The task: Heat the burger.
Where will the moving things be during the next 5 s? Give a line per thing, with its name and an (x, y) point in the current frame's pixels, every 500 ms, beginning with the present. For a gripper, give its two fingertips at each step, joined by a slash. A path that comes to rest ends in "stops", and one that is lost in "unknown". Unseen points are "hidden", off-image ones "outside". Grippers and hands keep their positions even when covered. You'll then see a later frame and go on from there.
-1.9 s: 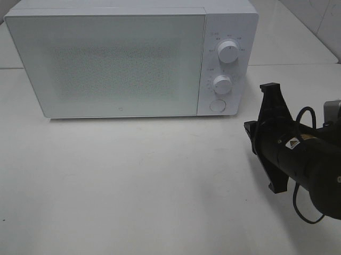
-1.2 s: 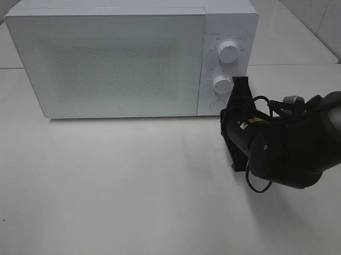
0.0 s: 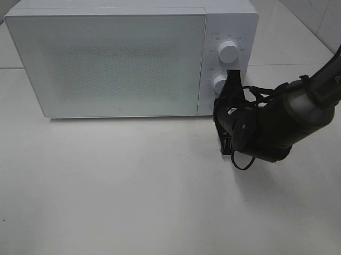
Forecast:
white microwave door: (112, 66) (112, 66) (112, 66) (109, 72) (96, 98) (79, 109) (63, 120) (60, 122) stops
right gripper: (218, 103)/(218, 107) (219, 103)/(219, 107) (217, 104)/(217, 107) (216, 104)/(216, 108) (216, 104)/(216, 108) (217, 106)/(217, 110) (218, 108)/(218, 111) (218, 108)/(219, 112) (206, 109)/(205, 120) (207, 102)/(203, 120) (218, 93)/(211, 113)

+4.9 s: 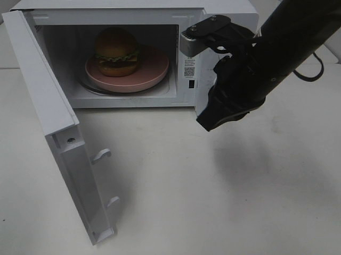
right gripper: (217, 93)/(211, 113) (220, 94)/(213, 116) (217, 92)/(209, 115) (187, 79)/(183, 102) (160, 74)/(157, 97) (141, 72)/(138, 94) (132, 73)/(129, 94) (131, 72)/(128, 91) (139, 76)/(137, 85) (140, 79)/(140, 83) (145, 83)/(145, 87)

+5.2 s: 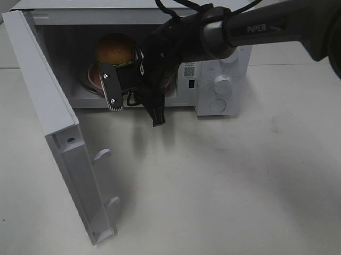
pink plate: (131, 74) (131, 77) (132, 79) (135, 79) (158, 85) (190, 94) (225, 101) (279, 105) (333, 109) (340, 113) hidden
burger: (117, 58) (115, 61) (115, 62) (117, 64) (138, 66) (169, 71) (204, 72) (258, 73) (312, 74) (340, 80) hidden
right gripper: (147, 85)/(147, 89) (150, 87)/(150, 91) (156, 88)/(156, 93) (164, 90)/(165, 94) (193, 96)/(194, 101) (231, 105)/(232, 110) (273, 113)/(274, 118) outside outside outside outside

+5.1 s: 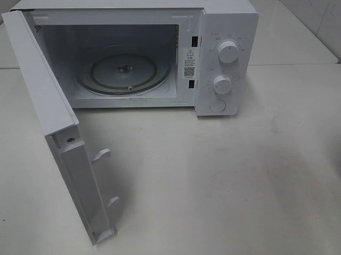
pink plate: hidden hidden hidden hidden (340, 143) (340, 148) (340, 156) (340, 165) (340, 174) stops
right gripper: outside outside outside outside (330, 142)/(328, 147) (334, 147)/(332, 151) (337, 154)/(335, 159) (331, 164)/(328, 169) (324, 173)/(321, 178) (326, 173)/(318, 183) (321, 166)/(298, 186)

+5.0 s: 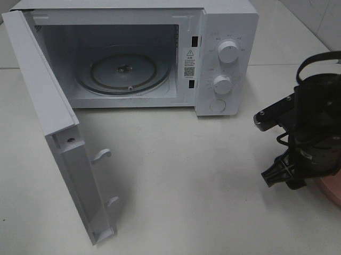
right gripper: (321, 166)/(298, 186) (326, 176)/(300, 187) (330, 186)/(302, 189) outside outside outside outside outside outside outside outside

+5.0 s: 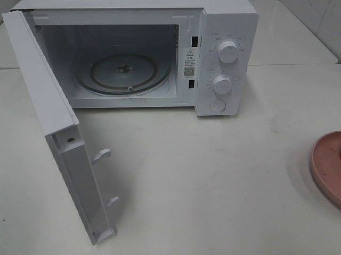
white microwave door: (60, 122) (60, 122) (60, 122) (60, 122) (62, 121) (65, 119) (69, 116) (82, 105) (98, 91) (108, 78) (110, 72)
left gripper: outside outside outside outside outside outside (45, 107)/(47, 111) (76, 97)/(78, 101) (114, 85)/(118, 88) (135, 67)/(139, 69) (132, 50)/(136, 52)

